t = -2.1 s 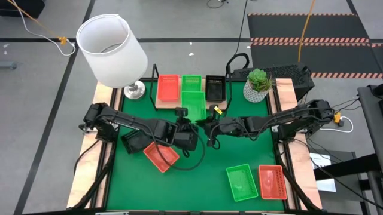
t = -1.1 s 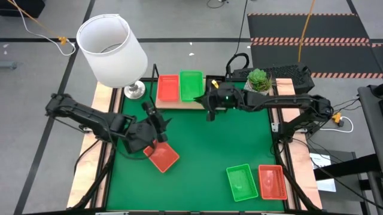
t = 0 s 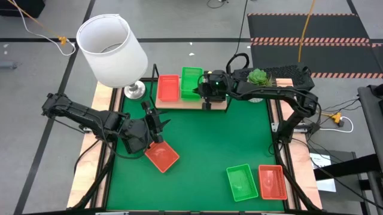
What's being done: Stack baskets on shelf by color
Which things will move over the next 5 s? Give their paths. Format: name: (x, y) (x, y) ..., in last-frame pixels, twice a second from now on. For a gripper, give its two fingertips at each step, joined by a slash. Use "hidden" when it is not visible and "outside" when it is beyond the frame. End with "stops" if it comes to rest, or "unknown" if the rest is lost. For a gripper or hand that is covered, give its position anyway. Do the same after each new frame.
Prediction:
red basket: (272, 182) (272, 182) (272, 182) (272, 182) (272, 182) (272, 182) (272, 182) (272, 182) (272, 181) (262, 167) (245, 144)
green basket: (242, 182) (242, 182) (242, 182) (242, 182) (242, 182) (242, 182) (242, 182) (242, 182) (242, 182) (237, 181) (230, 180)
robot's left gripper: (169, 112)/(171, 119) (169, 112)/(171, 119) (169, 113)/(171, 120) (169, 113)/(171, 120) (171, 116)/(173, 123) (171, 121)/(172, 128) (171, 121)/(172, 128) (172, 118)/(173, 125) (173, 117)/(174, 124) (174, 117)/(176, 124) (178, 116)/(179, 124)
robot's right gripper: (192, 91)/(193, 90) (191, 93)/(191, 93) (192, 95)/(192, 94) (192, 97)/(192, 93) (195, 104)/(196, 99) (200, 137)/(200, 131) (229, 156)/(230, 150) (257, 166)/(258, 160) (266, 167)/(266, 163) (263, 160)/(264, 160) (257, 134)/(257, 134)

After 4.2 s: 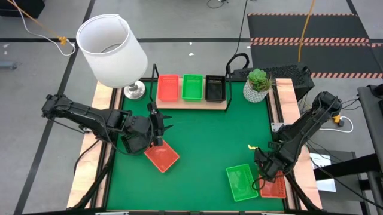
red basket: (272, 181) (255, 158) (239, 135) (226, 127) (214, 122) (207, 120) (206, 121) (206, 122) (204, 122) (201, 120) (194, 113)
green basket: (242, 182) (234, 181) (227, 179) stops
robot's left gripper: (173, 117)/(174, 124) (175, 116)/(176, 124) (184, 119)/(185, 126) (198, 123)/(198, 135) (202, 126)/(202, 135) (200, 126)/(198, 135) (198, 129)/(196, 133) (196, 129)/(194, 132) (195, 132)/(195, 133) (195, 134)/(195, 134) (188, 128)/(188, 128)
robot's right gripper: (266, 165)/(267, 163) (262, 151)/(262, 151) (248, 122)/(248, 121) (220, 111)/(220, 110) (214, 106)/(214, 105) (212, 106)/(212, 106) (211, 110)/(211, 110) (211, 110)/(211, 110) (210, 114)/(210, 112) (217, 111)/(219, 104) (221, 130)/(223, 123)

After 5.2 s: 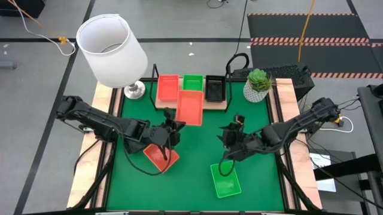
red basket: (190, 107) (183, 99) (175, 88) (176, 84) (176, 82) (175, 81) (171, 80) (168, 82) (168, 84) (169, 85) (169, 87)
robot's left gripper: (186, 123)/(186, 124) (181, 114)/(181, 115) (176, 103)/(176, 104) (174, 96)/(174, 97) (173, 92)/(173, 92) (177, 94)/(177, 94) (173, 94)/(173, 94) (167, 95)/(167, 96) (166, 96)/(166, 96) (166, 95)/(166, 96) (165, 90)/(166, 95)
robot's right gripper: (218, 135)/(220, 128) (213, 138)/(215, 131) stops

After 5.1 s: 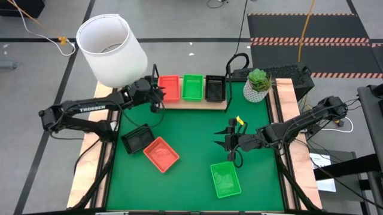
robot's left gripper: (165, 88)/(166, 93) (173, 104)/(173, 109) (171, 105)/(171, 106) (168, 103)/(168, 104) (166, 102)/(166, 102) (177, 99)/(177, 100) (191, 94)/(191, 94) (193, 98)/(193, 99) (194, 101)/(194, 102) (197, 102)/(197, 102) (198, 101)/(198, 101)

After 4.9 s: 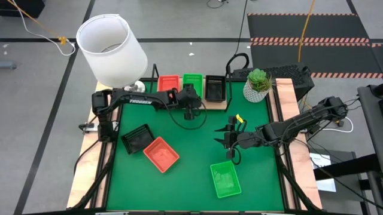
robot's left gripper: (198, 100)/(198, 100) (199, 99)/(199, 99) (192, 88)/(192, 90) (191, 95)/(191, 95) (191, 97)/(191, 97) (188, 105)/(188, 105) (186, 103)/(186, 103) (184, 99)/(184, 99) (189, 94)/(189, 94) (193, 87)/(193, 88) (194, 92)/(194, 92)

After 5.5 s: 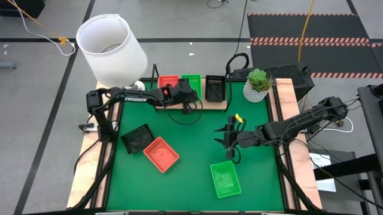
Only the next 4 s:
black basket: (138, 139) (138, 139) (138, 139) (138, 139) (138, 139) (138, 139) (141, 137) (149, 132) (169, 130)
robot's left gripper: (195, 94)/(195, 94) (197, 96)/(197, 97) (190, 107)/(190, 107) (170, 136)/(170, 137) (147, 142)/(147, 144) (140, 147)/(142, 153) (137, 143)/(139, 149) (142, 142)/(142, 143) (163, 137)/(163, 137)
robot's right gripper: (213, 138)/(214, 131) (214, 138)/(214, 131) (218, 138)/(218, 131) (215, 137)/(216, 130) (214, 141)/(215, 134) (215, 140)/(214, 133) (214, 140)/(214, 133) (211, 137)/(212, 130) (198, 146)/(197, 139)

